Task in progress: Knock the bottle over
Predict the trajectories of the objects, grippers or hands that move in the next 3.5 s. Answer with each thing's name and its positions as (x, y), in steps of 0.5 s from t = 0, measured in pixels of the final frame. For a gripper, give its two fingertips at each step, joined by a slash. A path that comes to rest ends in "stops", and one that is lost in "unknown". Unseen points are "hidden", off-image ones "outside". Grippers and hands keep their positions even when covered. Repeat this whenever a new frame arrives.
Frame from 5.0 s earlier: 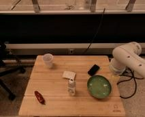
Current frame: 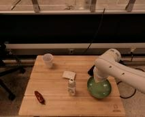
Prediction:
robot's right gripper: (97, 82)/(95, 79) (94, 83)/(92, 79) (90, 83)/(88, 80) (87, 83)/(85, 79) (84, 82)/(82, 79) (80, 82)/(78, 79) (79, 83)/(77, 80) (76, 87)/(73, 84)

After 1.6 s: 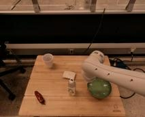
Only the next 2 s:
robot's right gripper: (86, 83)/(84, 79) (83, 82)/(81, 79) (80, 82)/(77, 79) (78, 84)/(76, 81) (75, 87)/(72, 85)

